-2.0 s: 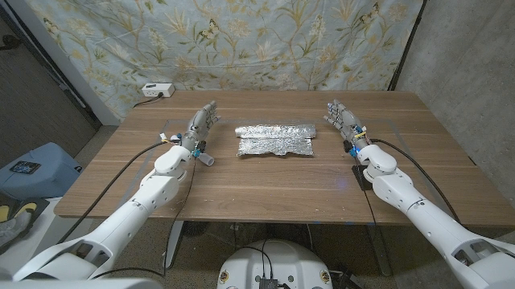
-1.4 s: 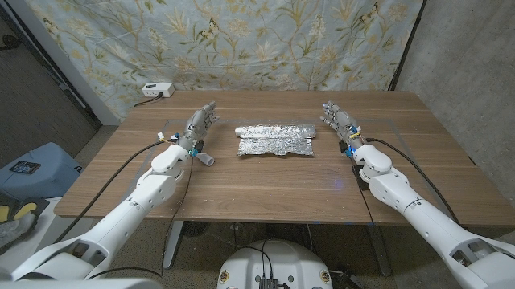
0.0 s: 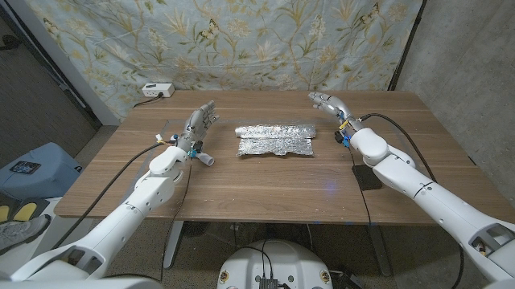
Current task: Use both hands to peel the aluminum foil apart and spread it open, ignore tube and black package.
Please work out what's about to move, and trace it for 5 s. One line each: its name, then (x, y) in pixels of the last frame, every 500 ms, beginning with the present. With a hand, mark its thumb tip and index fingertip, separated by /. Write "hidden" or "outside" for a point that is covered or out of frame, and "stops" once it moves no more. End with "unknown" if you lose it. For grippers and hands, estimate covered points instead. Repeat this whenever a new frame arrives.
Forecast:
right robot hand: (313, 106)/(309, 94) (299, 98)/(302, 93) (289, 101)/(294, 92) (283, 104)/(287, 92) (277, 111)/(281, 96) (273, 115)/(276, 98) (273, 119)/(275, 101) (271, 122)/(274, 104) (270, 124)/(273, 107) (270, 126)/(272, 108) (269, 129)/(271, 112)

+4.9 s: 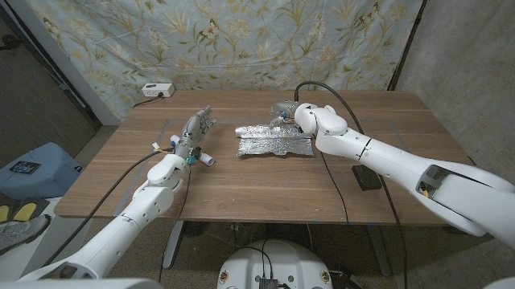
right robot hand: (269, 128)/(271, 112) (268, 131)/(270, 114) (268, 133)/(270, 116) (268, 136)/(270, 119) (267, 137)/(269, 120) (265, 137)/(266, 121) stops

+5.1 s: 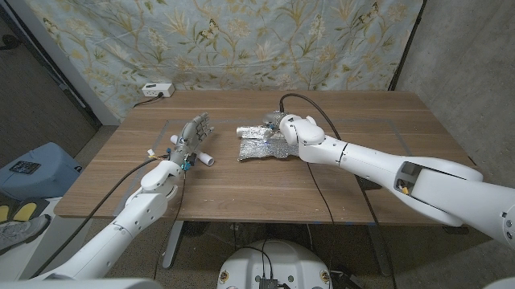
silver aluminum foil roll: (277, 142) (279, 141) (281, 141) (281, 139) (281, 138) (281, 136) (282, 134) (281, 132) (280, 130) stops
left robot hand: (205, 113)/(209, 117) (208, 113)/(212, 117) (211, 112)/(215, 116) (214, 112)/(217, 115) (215, 112)/(219, 115) (216, 111)/(220, 115) (216, 110)/(220, 114) (215, 111)/(220, 114) (214, 112)/(220, 114) (212, 112)/(220, 114) (221, 111)/(227, 113)
right robot hand: (266, 138)/(266, 124) (268, 136)/(268, 123) (270, 135)/(271, 122) (271, 133)/(273, 120) (271, 131)/(274, 117) (271, 128)/(276, 115) (272, 124)/(277, 112) (272, 121)/(278, 111) (272, 119)/(279, 109) stops

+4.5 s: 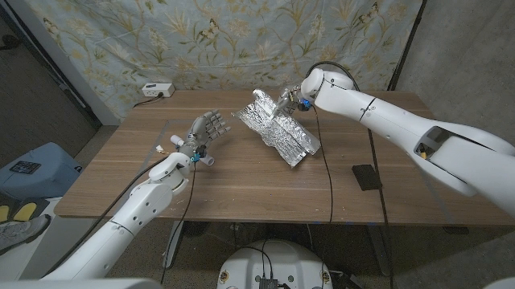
silver aluminum foil roll: (279, 128) (280, 128) (281, 127) (282, 126) (279, 126) (276, 125) (274, 125) (271, 123) (269, 122) (269, 120) (269, 118)
left robot hand: (212, 112)/(220, 114) (221, 111)/(227, 113) (229, 110)/(234, 112) (237, 108)/(241, 111) (243, 112)/(246, 113) (249, 115)/(252, 115) (253, 117)/(255, 116) (254, 117)/(256, 115) (258, 117)/(258, 115) (260, 119)/(259, 115) (262, 120)/(261, 116)
right robot hand: (272, 116)/(280, 107) (273, 115)/(281, 106) (274, 115)/(282, 106) (274, 114)/(282, 105) (272, 114)/(280, 105) (270, 113)/(278, 104) (267, 112)/(276, 103) (265, 110)/(273, 101) (263, 108)/(271, 98) (265, 105)/(273, 96) (267, 102)/(274, 93)

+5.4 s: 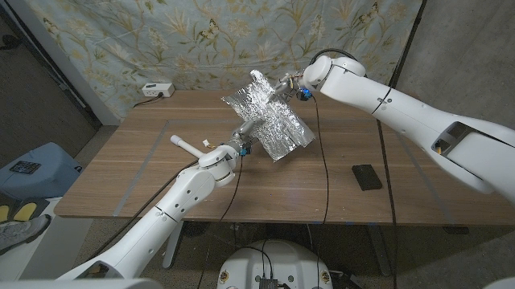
silver aluminum foil roll: (270, 116) (272, 119) (274, 122) (276, 125) (278, 127) (281, 128) (283, 129) (286, 129) (288, 130) (291, 132) (292, 132)
left robot hand: (264, 121)/(262, 116) (263, 121)/(263, 117) (263, 122)/(263, 117) (262, 122)/(263, 117) (263, 121)/(264, 118) (263, 120)/(265, 118) (261, 119)/(267, 119) (260, 118)/(268, 120) (258, 118)/(268, 120) (256, 117)/(268, 120) (253, 116)/(270, 124)
right robot hand: (269, 100)/(275, 92) (271, 103)/(278, 96) (273, 107)/(280, 100) (276, 109)/(283, 104) (280, 111)/(286, 107) (283, 112)/(289, 111) (287, 113)/(292, 113) (291, 114)/(295, 116) (293, 116)/(298, 118) (296, 118)/(301, 120) (298, 118)/(303, 121)

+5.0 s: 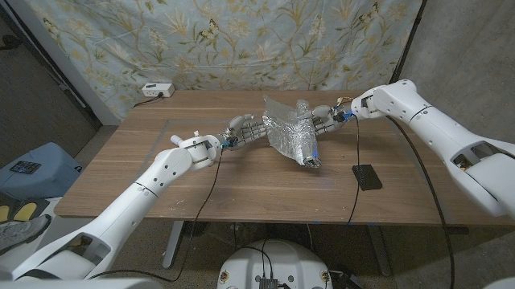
left robot hand: (253, 116)/(270, 124) (261, 112)/(270, 122) (261, 110)/(270, 120) (265, 112)/(270, 120) (267, 117)/(271, 122) (270, 122)/(271, 123) (273, 126)/(272, 124) (272, 126)/(271, 125) (270, 125)/(270, 126) stops

